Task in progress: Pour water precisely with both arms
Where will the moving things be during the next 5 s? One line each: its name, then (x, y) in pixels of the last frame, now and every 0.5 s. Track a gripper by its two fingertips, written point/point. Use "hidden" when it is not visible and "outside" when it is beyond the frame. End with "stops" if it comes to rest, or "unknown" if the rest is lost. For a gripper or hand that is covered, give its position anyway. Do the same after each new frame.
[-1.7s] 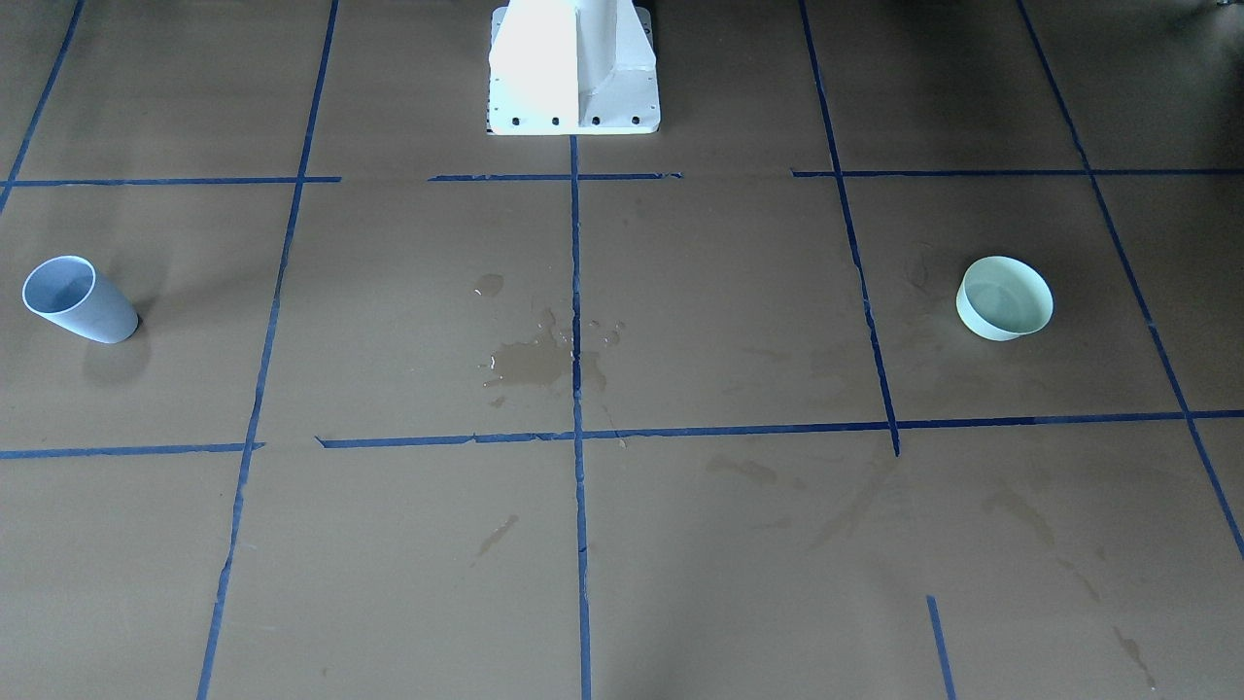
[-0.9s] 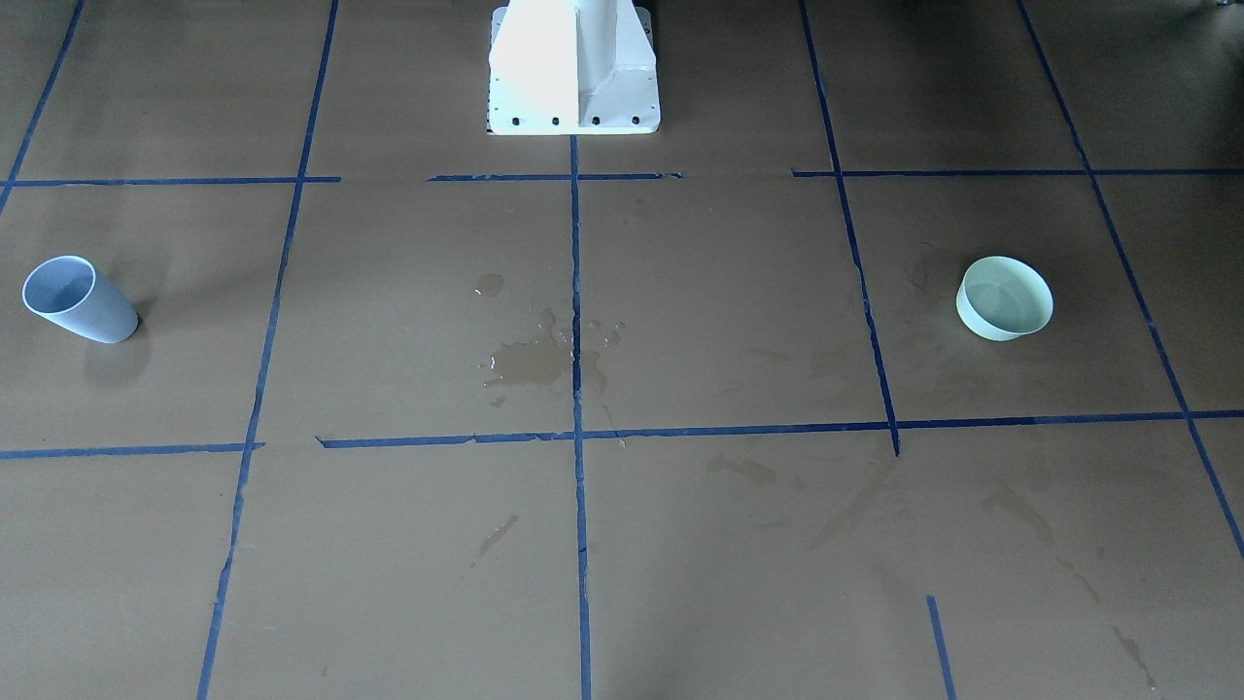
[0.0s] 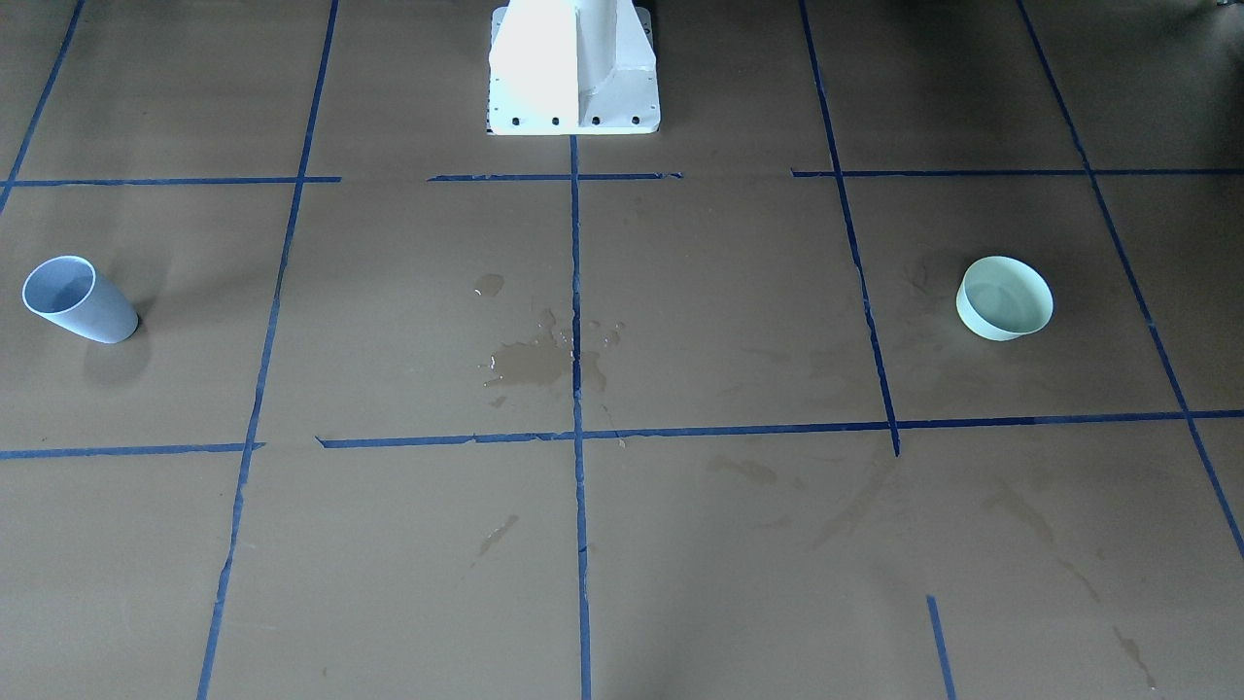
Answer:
pale green bowl: (1005, 297) (1005, 297) (1005, 297) (1005, 297) (1005, 297) (1005, 297) (1005, 297) (1005, 297) (999, 297) (965, 296) (887, 284)
robot's left gripper: outside outside outside outside/(1209, 204) (1190, 242)/(1128, 239) (1120, 270)/(1062, 270) (1087, 287)/(1029, 286) (1071, 294)/(1016, 293) (1036, 296)/(1021, 296) (1001, 306)/(999, 306) (913, 287)/(911, 287)

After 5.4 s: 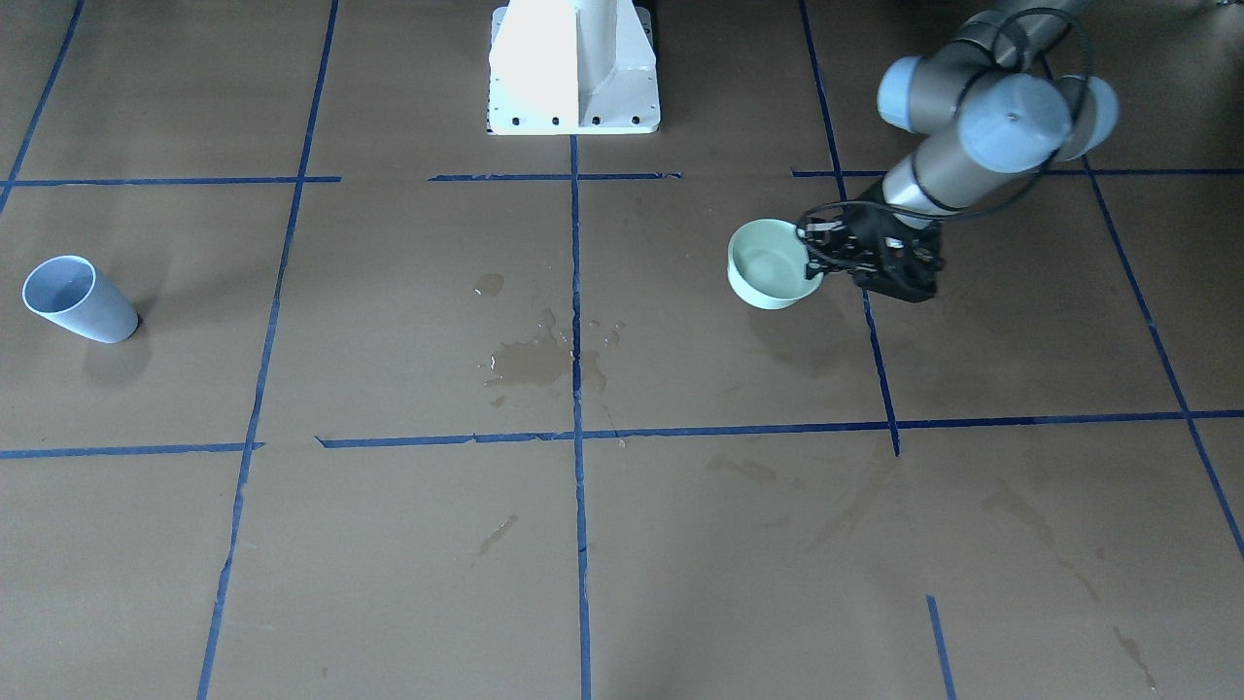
pale green bowl: (776, 262) (633, 274) (593, 294) (578, 301) stops
robot's left gripper: (788, 272)/(787, 272) (677, 277)/(675, 277) (624, 300)/(622, 300) (618, 303)/(616, 303) (616, 301)/(614, 301) (624, 302)/(598, 299) (644, 285)/(578, 274) (685, 258)/(618, 245) (736, 239)/(670, 226) (772, 231)/(707, 219) (783, 233)/(718, 222)
robot's right gripper: outside outside outside outside outside outside outside outside (18, 177)/outside (95, 199)/(22, 213) (137, 216)/(63, 224)

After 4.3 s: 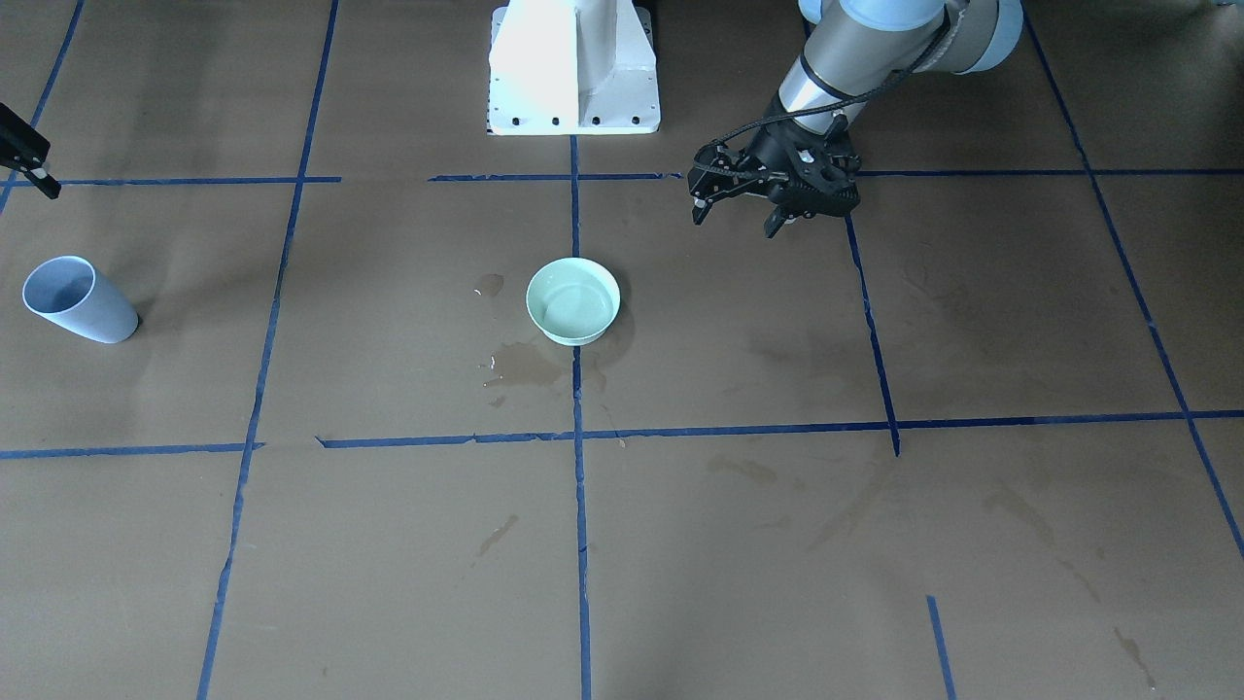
robot's left gripper: (762, 232)/(696, 219) (780, 232)/(714, 221) (786, 234)/(720, 224) (787, 235)/(722, 225) (789, 236)/(723, 226) (790, 237)/(725, 227) stops
robot's right gripper: (58, 188)/outside (126, 210)/(54, 220) (129, 213)/(53, 221) (105, 221)/(28, 224) (111, 223)/(35, 225) (113, 234)/(37, 233) (115, 243)/(37, 240) (111, 250)/(34, 245) (114, 256)/(36, 252) (119, 267)/(43, 264) (123, 271)/(48, 269)

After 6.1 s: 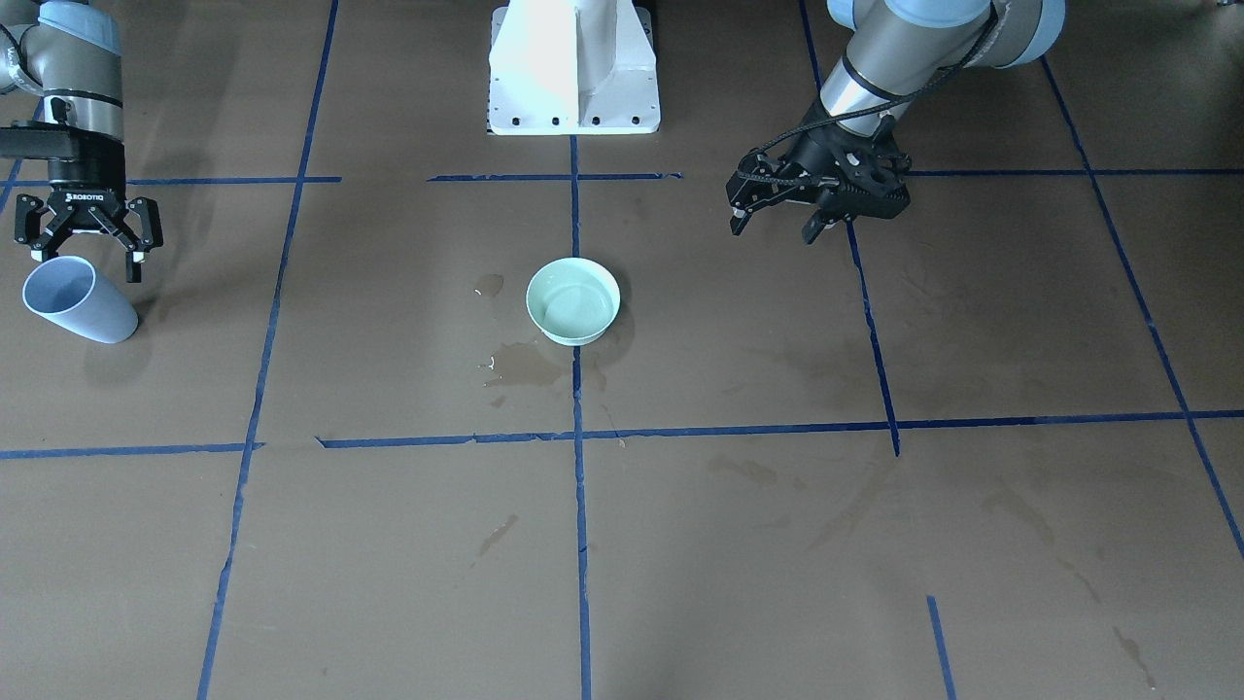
light blue cup: (80, 299) (80, 299) (80, 299) (80, 300) (79, 302) (78, 304) (94, 302) (124, 296) (154, 291) (218, 284) (319, 277)
robot's left gripper: (801, 239)/(736, 230) (804, 240)/(738, 232) (805, 240)/(739, 232) (805, 240)/(739, 231) (805, 240)/(740, 232) (806, 240)/(740, 232) (807, 241)/(741, 233) (807, 241)/(741, 233) (812, 242)/(746, 235) (855, 232)/(790, 228) (883, 220)/(819, 218)
robot's right gripper: (138, 279)/(62, 278) (129, 283)/(52, 281) (118, 290)/(40, 286) (124, 294)/(46, 290) (122, 298)/(44, 295) (123, 311)/(45, 306) (117, 317)/(49, 313) (118, 314)/(45, 312) (183, 301)/(108, 303) (309, 304)/(235, 308) (432, 297)/(363, 300)

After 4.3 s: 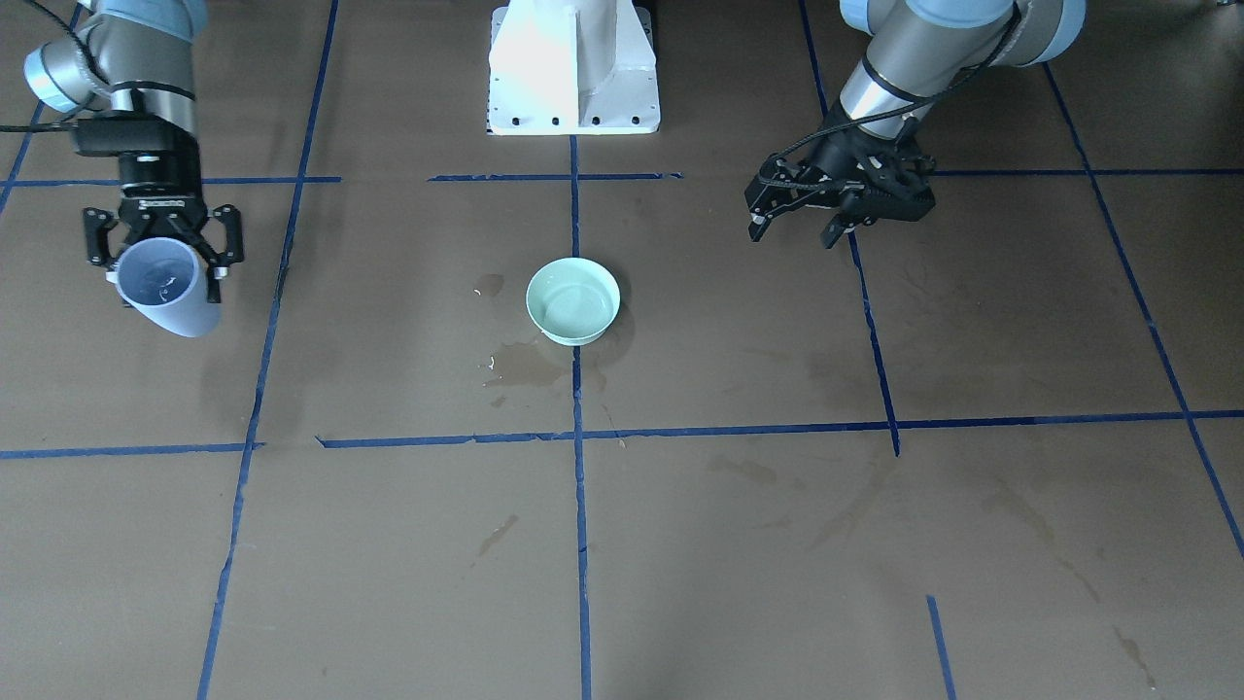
light blue cup: (169, 288) (269, 281) (370, 274) (470, 267) (480, 265) (486, 270) (492, 277) stops
robot's left gripper: (830, 241)/(765, 235) (875, 223)/(811, 220) (885, 220)/(821, 218) stops
robot's right gripper: (240, 301)/(165, 305) (381, 305)/(310, 309) (463, 287)/(398, 291) (500, 283)/(441, 284) (508, 287)/(455, 286) (519, 301)/(472, 300) (518, 301)/(477, 299) (517, 298)/(484, 296) (511, 298)/(484, 296) (509, 295)/(487, 291) (514, 292)/(490, 286)

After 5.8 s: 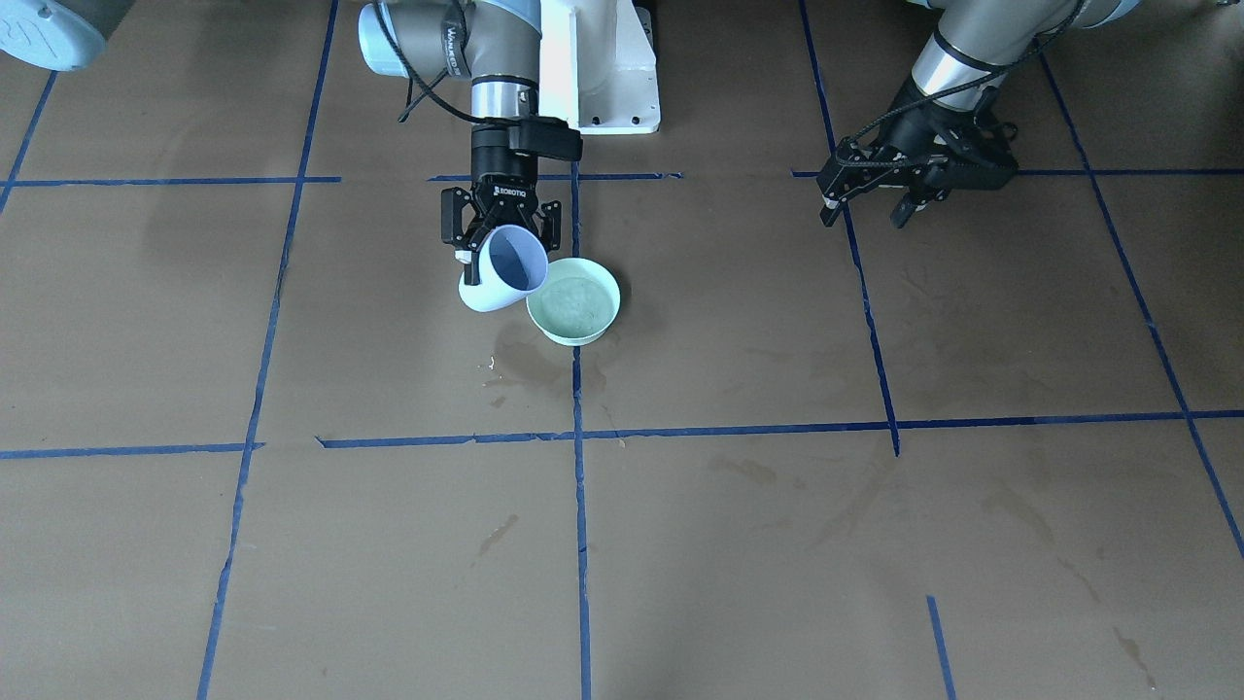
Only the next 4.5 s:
light blue cup: (503, 268) (394, 265) (284, 263) (184, 267) (111, 293) (71, 307) (58, 312) stops
robot's right gripper: (526, 283)/(471, 281) (472, 256)/(404, 255) (343, 270)/(275, 262) (216, 285)/(152, 277) (134, 314)/(72, 309) (99, 320)/(36, 316) (92, 325)/(28, 319) stops

